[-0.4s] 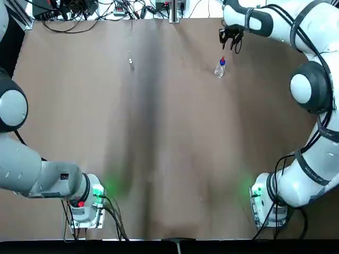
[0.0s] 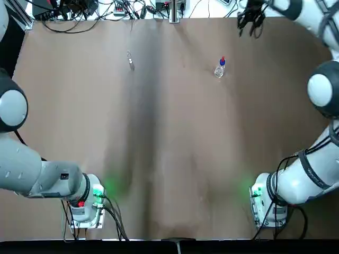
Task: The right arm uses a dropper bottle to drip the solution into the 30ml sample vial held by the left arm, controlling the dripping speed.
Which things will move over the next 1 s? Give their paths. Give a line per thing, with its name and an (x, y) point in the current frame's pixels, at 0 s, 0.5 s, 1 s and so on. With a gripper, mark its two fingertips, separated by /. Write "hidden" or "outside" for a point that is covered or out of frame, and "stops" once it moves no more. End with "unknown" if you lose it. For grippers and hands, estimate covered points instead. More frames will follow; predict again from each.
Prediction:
right gripper: (240, 36)/(251, 36) (264, 21)/(278, 20) (269, 14)/(290, 13)

